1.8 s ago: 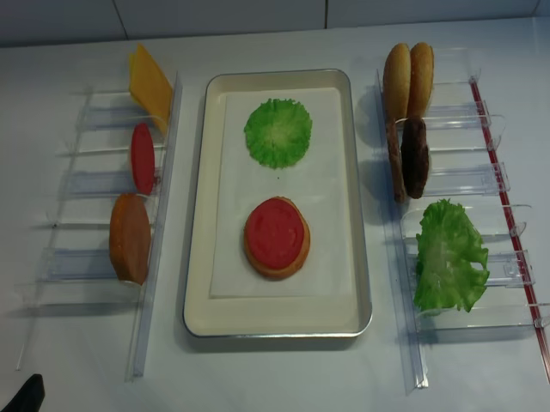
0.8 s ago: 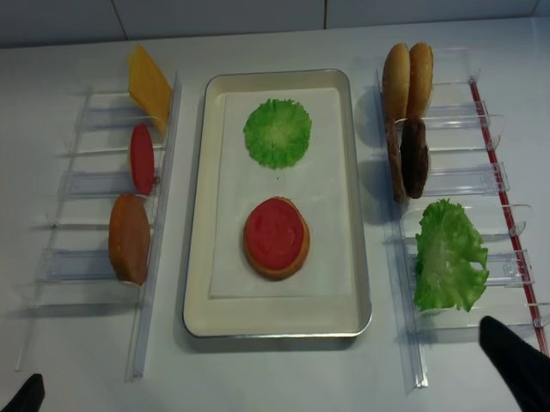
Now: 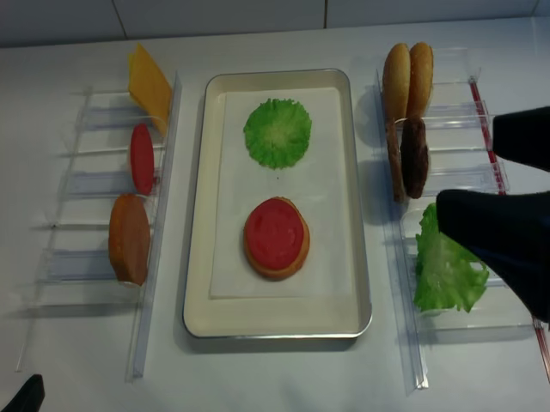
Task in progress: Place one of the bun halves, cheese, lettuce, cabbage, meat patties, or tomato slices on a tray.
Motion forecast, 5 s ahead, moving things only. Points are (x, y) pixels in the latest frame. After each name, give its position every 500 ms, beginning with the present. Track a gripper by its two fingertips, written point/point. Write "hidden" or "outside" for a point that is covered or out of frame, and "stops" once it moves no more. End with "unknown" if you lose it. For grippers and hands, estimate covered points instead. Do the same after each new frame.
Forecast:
brown meat patty: (395, 161) hidden hidden hidden (395, 161) (395, 161) (395, 161) (395, 161) (397, 161) (398, 155) (396, 147)
right gripper: (440, 208)/(496, 134) (379, 177)/(432, 132) (346, 155)/(397, 131) (355, 147)/(405, 133) (360, 143)/(410, 138) (360, 148)/(410, 144) (367, 153)/(410, 150) (371, 155)/(410, 153) (384, 155)/(406, 153) (389, 148)/(403, 147) (388, 137)/(401, 136)

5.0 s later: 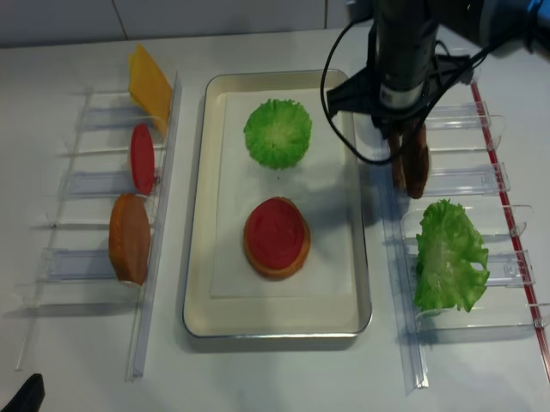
brown meat patty: (396, 147) (400, 112) (376, 141) (344, 186) (313, 231) (296, 224) (280, 219) (272, 216) (273, 217) (277, 221) (280, 224)
right gripper: (388, 137)/(401, 136) (395, 98)/(407, 97) (375, 126)/(385, 128) (348, 171)/(357, 176) (321, 217)/(328, 224) (311, 206)/(317, 215) (293, 200)/(299, 209) (285, 197)/(291, 206) (286, 198)/(292, 208) (284, 198)/(297, 212) (283, 198)/(304, 214)

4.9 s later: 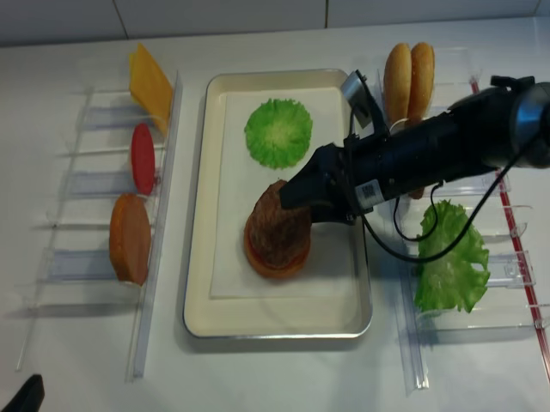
right gripper: (281, 197)/(302, 215) (288, 200)/(309, 210) (300, 199)/(323, 197) outside outside outside outside outside outside outside outside

